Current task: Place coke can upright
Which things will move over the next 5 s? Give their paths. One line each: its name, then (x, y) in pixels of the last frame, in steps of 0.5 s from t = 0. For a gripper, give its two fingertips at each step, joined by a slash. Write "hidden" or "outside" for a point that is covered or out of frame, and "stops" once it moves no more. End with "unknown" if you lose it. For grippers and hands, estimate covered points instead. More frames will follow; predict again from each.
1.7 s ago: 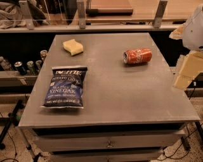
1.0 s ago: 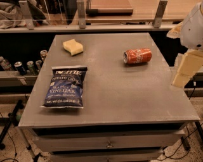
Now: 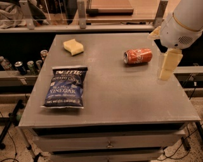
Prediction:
robot gripper: (162, 82)/(148, 37) (156, 79)/(143, 36) (150, 77)/(137, 35) (145, 74)/(133, 35) (143, 74)/(132, 35) (142, 73)/(131, 36) (142, 73)/(130, 37) (141, 73)/(128, 39) (139, 70)/(129, 43) (136, 66)/(131, 48) (137, 63)/(133, 47)

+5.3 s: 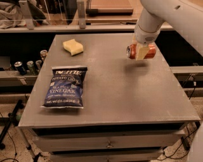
red coke can: (141, 51) (141, 45) (142, 39) (141, 36) (140, 37) (139, 39) (137, 40) (136, 45) (133, 51) (133, 52) (132, 53)
robot gripper: (138, 60)/(134, 44) (137, 53)/(134, 39) (136, 47)/(134, 33) (134, 42)/(134, 30) (133, 42)/(132, 31) (131, 42)/(131, 32) (131, 43)/(131, 34) (130, 47)/(130, 38) (128, 52)/(128, 43) (128, 54)/(128, 45) (128, 55)/(128, 46)

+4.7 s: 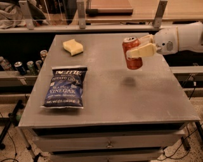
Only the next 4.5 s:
red coke can: (132, 53) (133, 53) (133, 53) (132, 54) (132, 54) (132, 56) (131, 58) (131, 59) (132, 59) (132, 60)
robot gripper: (128, 55)/(128, 46) (128, 56)/(129, 46) (128, 56)/(129, 47) (128, 56)/(129, 47) (128, 57)/(129, 48) (127, 59)/(128, 49) (127, 61)/(128, 51) (127, 63)/(129, 50) (129, 67)/(133, 47) (131, 71)/(137, 44)

